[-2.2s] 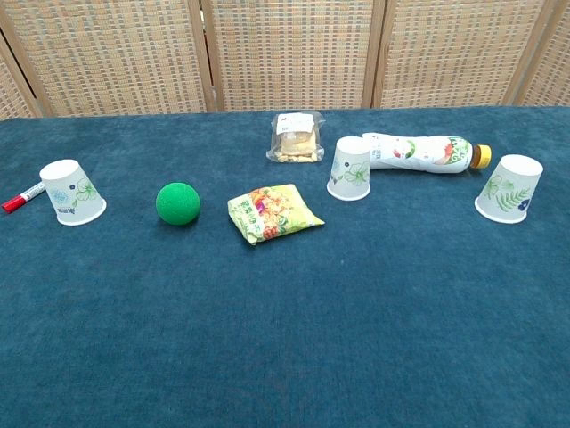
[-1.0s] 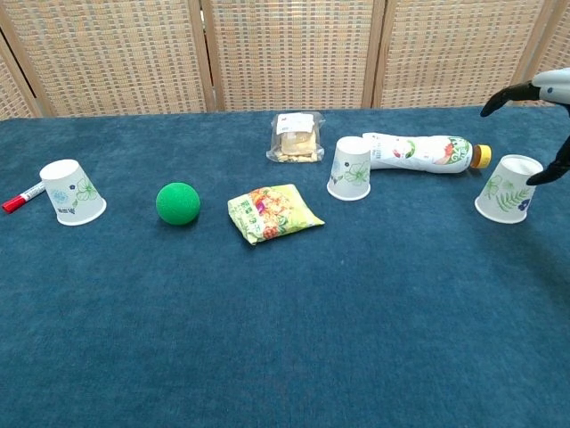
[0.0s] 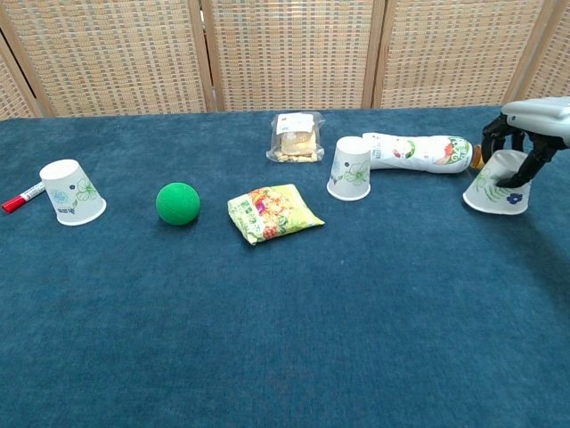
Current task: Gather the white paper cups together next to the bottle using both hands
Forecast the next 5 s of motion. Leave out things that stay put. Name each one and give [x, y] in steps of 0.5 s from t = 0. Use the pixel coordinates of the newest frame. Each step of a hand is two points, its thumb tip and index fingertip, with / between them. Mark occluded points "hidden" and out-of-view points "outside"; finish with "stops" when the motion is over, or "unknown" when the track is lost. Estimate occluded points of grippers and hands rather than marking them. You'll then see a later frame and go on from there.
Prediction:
white paper cup with fern print: [501, 184] [449, 158] [404, 166] [384, 168] stops
white paper cup with flower print: [72, 193] [72, 193] [72, 193] [72, 193] [72, 193] [72, 193] [72, 193] [71, 194] [81, 180] [165, 183] [296, 245]
left robot hand: outside outside outside outside outside outside [0, 187]/[46, 110] [42, 205]/[79, 147] [69, 190]/[86, 154] [149, 193]/[172, 153] [272, 252]/[316, 208]
right robot hand: [498, 185]/[485, 162] [445, 160]/[434, 138] [398, 169]/[386, 147] [385, 180]/[359, 130] [418, 157]/[376, 80] outside outside outside outside outside outside

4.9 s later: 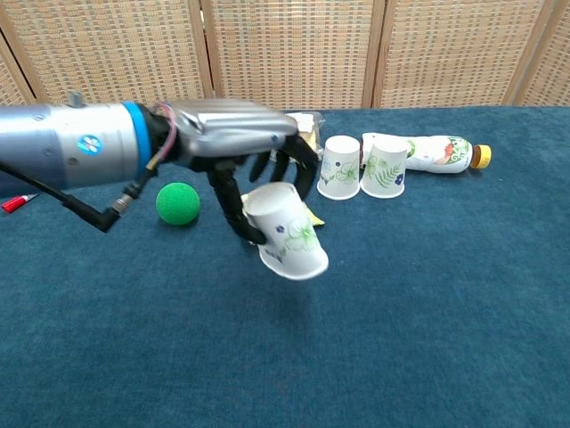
white paper cup with flower print: [286, 232] [323, 280] [324, 287] [324, 287] [324, 287] [324, 287] [323, 281] [322, 224] [361, 107] [375, 106] [369, 119]
left robot hand: [265, 241]/[300, 198] [294, 283]/[360, 236] [208, 170]/[276, 69] outside outside outside outside outside outside outside outside
right robot hand: outside outside outside [568, 178]/[530, 103] [438, 252]/[334, 164] [351, 296]/[261, 234] [335, 293]/[278, 251] [331, 234]/[302, 196] [362, 110]/[348, 77] [373, 108]/[362, 78] [368, 122]/[353, 92]

